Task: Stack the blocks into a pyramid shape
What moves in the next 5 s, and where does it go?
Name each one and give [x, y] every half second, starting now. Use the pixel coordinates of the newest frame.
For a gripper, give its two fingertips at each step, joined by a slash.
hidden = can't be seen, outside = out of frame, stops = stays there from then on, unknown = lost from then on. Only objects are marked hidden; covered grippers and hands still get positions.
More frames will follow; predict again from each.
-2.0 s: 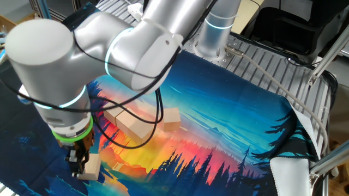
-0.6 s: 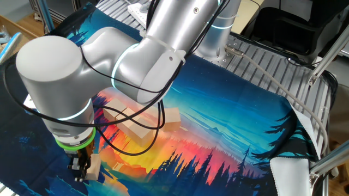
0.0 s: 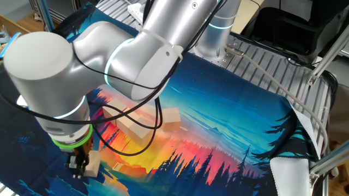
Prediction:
wooden cube: [89, 164] [89, 148] [95, 136] [100, 124] [104, 115] [108, 110] [111, 105] [111, 105] [111, 105] [113, 104] [114, 104]
gripper: [84, 171]/[90, 153] [82, 158]/[89, 140] [87, 138]/[95, 122] [96, 123]/[104, 108] [97, 121]/[106, 106] [101, 113]/[111, 98] [102, 110]/[113, 96] [104, 109]/[114, 95] [105, 110]/[114, 96] [104, 109]/[115, 96] [107, 104]/[118, 91]

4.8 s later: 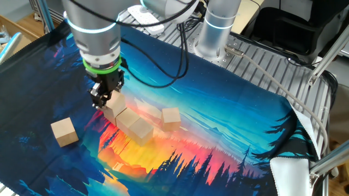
wooden cube: [113, 103] [114, 105] [115, 106] [117, 107] [118, 106] [119, 106] [121, 107] stops
gripper: [104, 106]/[116, 94] [107, 106]/[119, 93] [108, 107]/[120, 95] [108, 109]/[121, 98] [111, 107]/[124, 96] [111, 108]/[124, 97] [113, 109]/[125, 98] stops

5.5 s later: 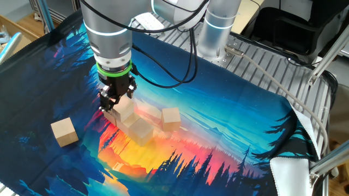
gripper: [111, 111]/[129, 96] [113, 102]/[129, 87] [108, 104]/[120, 91] [93, 109]/[103, 94] [84, 112]/[90, 96] [78, 114]/[81, 98] [71, 121]/[73, 105] [70, 131]/[70, 111] [69, 136]/[67, 114] [68, 140]/[65, 114] [69, 141]/[65, 115]

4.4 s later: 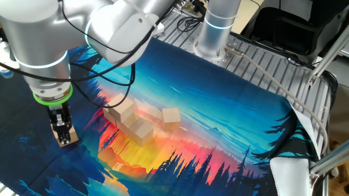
gripper: [67, 140]/[64, 116] [69, 141]/[65, 114] [71, 140]/[65, 114] [71, 140]/[64, 114] [70, 139]/[65, 118] [70, 139]/[62, 114] [68, 139]/[59, 114] [67, 138]/[61, 119] [67, 140]/[60, 121] [66, 139]/[62, 122] [67, 138]/[65, 124]

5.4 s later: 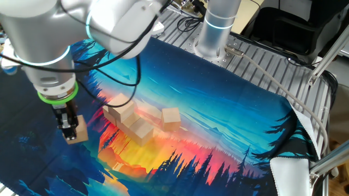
wooden cube: [75, 130] [87, 127] [98, 122] [102, 118] [100, 115] [101, 116] [100, 118] [102, 117] [107, 117] [111, 116] [120, 116]
gripper: [76, 136]/[76, 120] [91, 131]/[93, 115] [99, 126]/[102, 110] [97, 120]/[102, 104] [92, 121]/[98, 105] [94, 125]/[99, 109] [96, 124]/[100, 107] [95, 125]/[99, 108] [99, 123]/[104, 107] [104, 122]/[113, 106] [113, 120]/[123, 106]

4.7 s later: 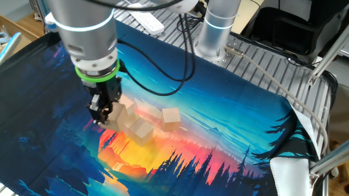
wooden cube: [113, 116] [123, 117] [128, 118] [131, 119] [131, 120] stops
gripper: [106, 121]/[115, 106] [114, 120]/[125, 105] [119, 121]/[131, 108] [123, 121]/[135, 109] [123, 122]/[135, 109] [123, 120]/[135, 108] [123, 121]/[136, 109] stops

